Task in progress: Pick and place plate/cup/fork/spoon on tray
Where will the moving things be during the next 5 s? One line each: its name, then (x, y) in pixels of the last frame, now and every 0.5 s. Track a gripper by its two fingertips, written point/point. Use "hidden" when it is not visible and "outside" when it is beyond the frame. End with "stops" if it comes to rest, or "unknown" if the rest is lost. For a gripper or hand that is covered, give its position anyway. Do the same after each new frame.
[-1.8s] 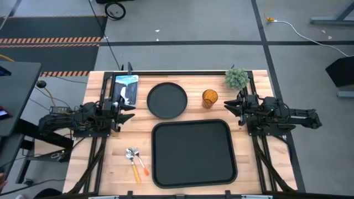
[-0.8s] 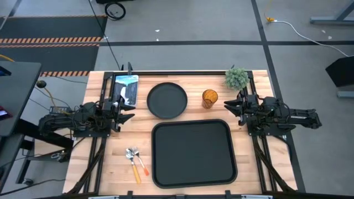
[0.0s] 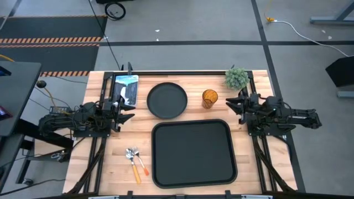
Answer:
amber cup: (209, 99) (209, 99) (209, 99) (209, 99) (209, 99) (209, 99) (209, 99) (209, 99) (211, 100) (211, 99) (211, 112)
robot's left gripper: (135, 108)/(135, 114) (132, 106)/(131, 112) (130, 99)/(130, 106) (129, 92)/(131, 97) stops
robot's right gripper: (226, 102)/(226, 99) (234, 87)/(235, 84) (225, 90)/(226, 87) (217, 90)/(219, 88) (214, 89)/(216, 87) (213, 90)/(216, 85) (212, 93)/(215, 89) (213, 95)/(215, 92) (215, 94)/(215, 94) (214, 94)/(214, 94) (211, 108)/(211, 108)

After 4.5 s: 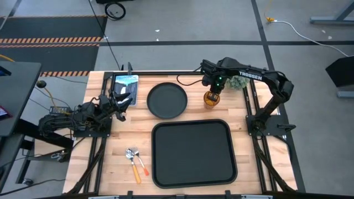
amber cup: (211, 99) (211, 112) (213, 121) (218, 124) (223, 128) stops
robot's left gripper: (130, 93)/(133, 98) (131, 94)/(133, 99) (131, 93)/(133, 98) (130, 93)/(132, 98) (130, 93)/(132, 98) (135, 98)/(136, 103) (138, 99)/(141, 103) (140, 95)/(144, 98) (140, 98)/(145, 101) (144, 99)/(149, 101) (144, 98)/(149, 100)
robot's right gripper: (214, 94)/(214, 94) (211, 108)/(211, 108) (219, 117)/(219, 117) (226, 121)/(226, 121) (225, 123)/(226, 120) (226, 118)/(228, 114) (226, 91)/(229, 87) (216, 94)/(218, 90) (217, 95)/(220, 91) (221, 94)/(224, 90) (220, 96)/(223, 91)

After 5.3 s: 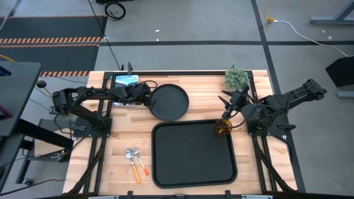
round black plate: (169, 102) (168, 103) (167, 105) (167, 106) (169, 106) (176, 116) (185, 132) (194, 149) (198, 157) stops
robot's left gripper: (145, 98)/(150, 100) (147, 103)/(151, 105) (149, 105)/(151, 106) (149, 100)/(150, 101) (155, 96)/(155, 96) (163, 103)/(163, 103) (175, 124)/(175, 124) (189, 132)/(189, 133) (191, 134)/(191, 135) (187, 135)/(188, 138) (176, 142)/(176, 145)

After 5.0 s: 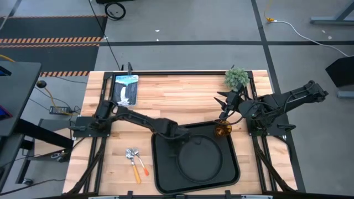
round black plate: (200, 159) (201, 159) (207, 161) (207, 161) (206, 160) (205, 158) stops
robot's left gripper: (176, 142)/(176, 145) (177, 149)/(178, 152) (183, 152)/(183, 155) (165, 139)/(165, 141) (160, 131)/(160, 132) (160, 125)/(160, 125) (160, 125)/(160, 125) (155, 144)/(155, 144) (138, 155)/(138, 155) (140, 160)/(142, 160) (138, 161)/(143, 161)
robot's right gripper: (214, 98)/(217, 93) (212, 101)/(215, 96) (212, 101)/(214, 96) (212, 102)/(214, 97) (211, 102)/(213, 97) (211, 102)/(213, 97) (212, 102)/(214, 97) (210, 107)/(212, 102) (210, 110)/(211, 105) (210, 114)/(210, 108) (210, 116)/(210, 110)

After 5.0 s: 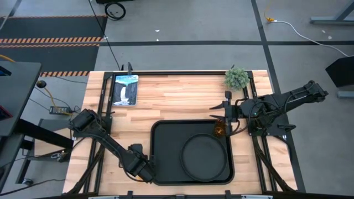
fork with orange handle: (141, 161) (141, 161) (141, 161) (141, 161) (140, 158) (154, 153) (166, 151) (179, 146) (177, 149) (175, 153) (174, 155)
robot's left gripper: (138, 161)/(143, 161) (138, 160)/(143, 160) (139, 161)/(142, 161) (140, 161)/(141, 161) (139, 156)/(140, 156) (155, 150)/(155, 150) (167, 148)/(167, 148) (179, 141)/(180, 142) (181, 146)/(182, 146) (173, 151)/(174, 151) (174, 153)/(175, 153)

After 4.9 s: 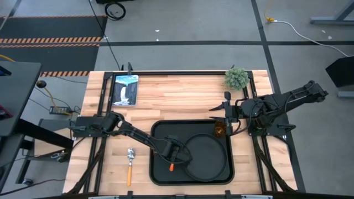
robot's left gripper: (174, 153)/(175, 153) (173, 153)/(176, 153) (167, 159)/(169, 160) (145, 169)/(145, 169) (138, 165)/(138, 165) (126, 172)/(128, 172) (124, 166)/(128, 166) (125, 168)/(129, 169) stops

